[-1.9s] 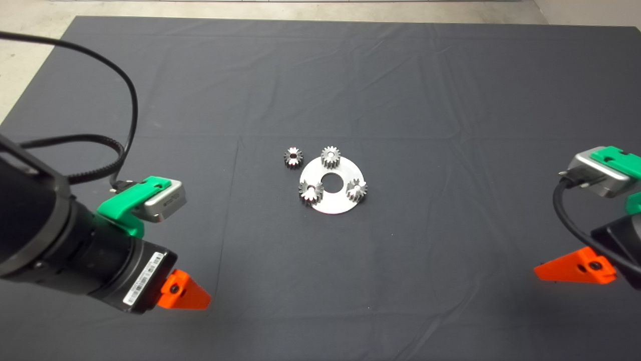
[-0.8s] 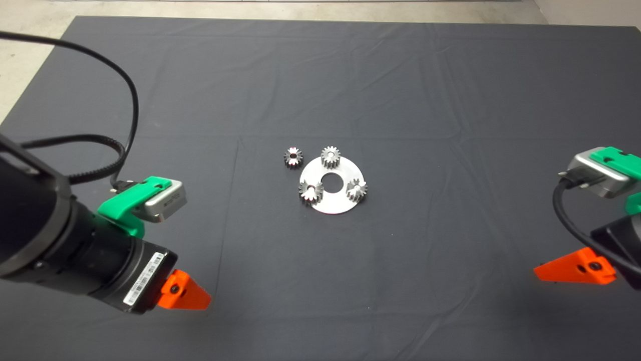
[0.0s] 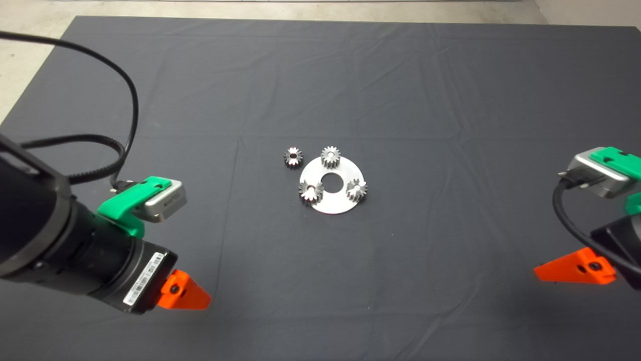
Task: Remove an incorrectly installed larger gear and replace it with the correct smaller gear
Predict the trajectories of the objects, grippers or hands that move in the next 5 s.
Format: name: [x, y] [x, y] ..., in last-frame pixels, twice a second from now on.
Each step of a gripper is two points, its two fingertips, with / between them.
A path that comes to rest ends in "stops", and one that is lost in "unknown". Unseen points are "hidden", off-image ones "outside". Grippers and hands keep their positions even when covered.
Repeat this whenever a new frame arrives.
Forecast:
robot's right gripper: [546, 273]/[604, 249] [546, 273]/[604, 249] [544, 274]/[601, 249] [525, 277]/[578, 242] [455, 254]/[500, 222] [370, 232]/[410, 201] [320, 227]/[357, 197] [311, 208]/[348, 180] [306, 207]/[341, 180] [296, 206]/[331, 179] [299, 198]/[333, 174]

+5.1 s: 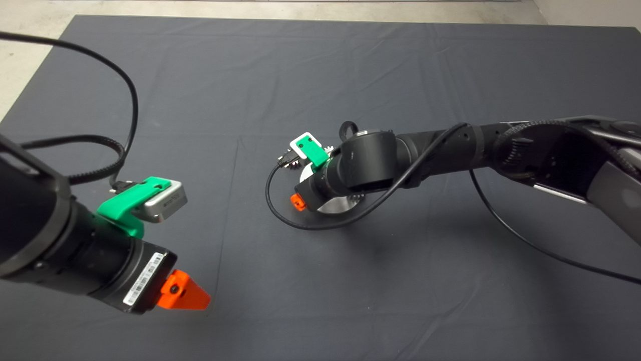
robot's right gripper: [298, 198]/[332, 174] [296, 205]/[330, 181] [293, 207]/[326, 184] [294, 204]/[324, 183] [291, 202]/[320, 183] stops

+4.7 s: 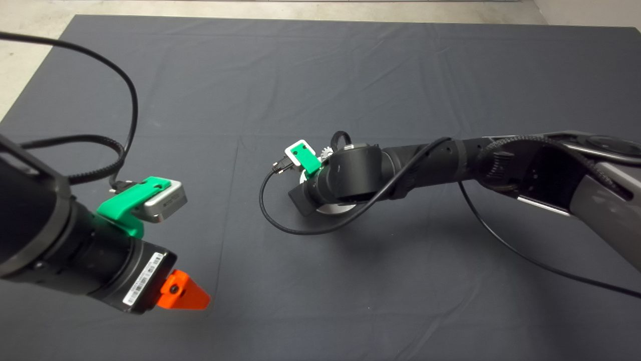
larger metal bevel gear: hidden hidden hidden hidden hidden [403, 176] [430, 181] [436, 188] [442, 187] stops
robot's left gripper: [142, 280]/[201, 300] [142, 280]/[201, 300] [141, 280]/[201, 300] [141, 280]/[201, 300] [142, 280]/[202, 301] [158, 279]/[216, 306] [157, 279]/[216, 305] [158, 280]/[217, 305] [164, 280]/[222, 305] stops
robot's right gripper: [300, 197]/[318, 186] [300, 197]/[318, 186] [300, 195]/[318, 184] [296, 175]/[314, 163] [336, 177]/[354, 165] [400, 178]/[419, 168] [421, 181]/[440, 172] [427, 186]/[447, 178] [433, 183]/[452, 175] [433, 179]/[454, 171] [433, 181]/[458, 172]

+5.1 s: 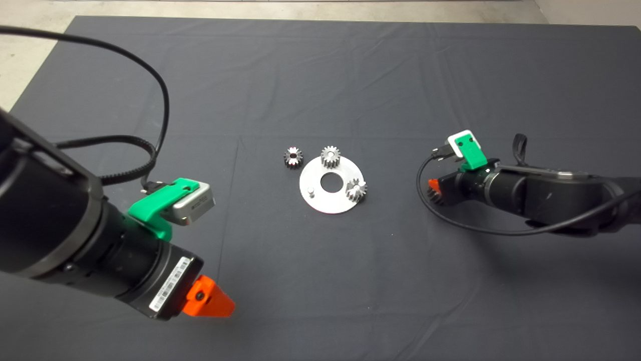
robot's left gripper: [169, 281]/[226, 306] [167, 279]/[224, 304] [205, 203]/[258, 209] [229, 194]/[278, 198] [250, 162]/[297, 169] [257, 145]/[300, 155] [274, 160]/[314, 166] [280, 159]/[319, 164] [278, 162]/[317, 167] [282, 158]/[318, 163] [287, 158]/[319, 163]
robot's right gripper: [434, 179]/[459, 170] [465, 164]/[499, 152] [522, 224]/[566, 215] [558, 265]/[608, 247] stops

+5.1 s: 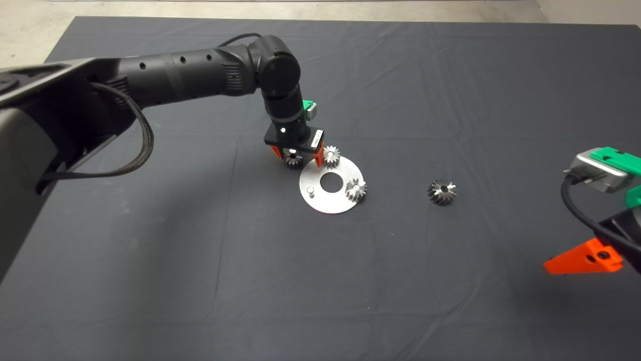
smaller metal bevel gear: [293, 157] [293, 157] [293, 157] [293, 157] [292, 157] [291, 159] [288, 163] [284, 168] [282, 176] [299, 181] [304, 177]
robot's left gripper: [288, 159]/[318, 163] [288, 158]/[314, 162] [286, 157]/[309, 161] [287, 157]/[306, 160] [288, 158]/[303, 160] [286, 158]/[300, 160] [285, 158]/[298, 160] [281, 165]/[295, 168] [276, 171]/[291, 175] [292, 177]/[307, 181] [296, 171]/[311, 175]

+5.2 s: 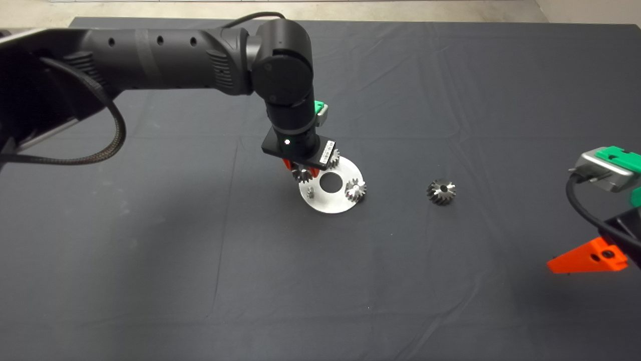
smaller metal bevel gear: [302, 172] [307, 181] [307, 185] [307, 190] [306, 191] [306, 190] [307, 189] [314, 190] [309, 188] stops
robot's left gripper: [298, 170]/[312, 173] [303, 176]/[317, 180] [305, 181]/[320, 185] [304, 188]/[318, 192] [304, 189]/[318, 193] [302, 185]/[316, 188] [302, 185]/[317, 189] [310, 187]/[324, 191] [304, 184]/[318, 188] stops

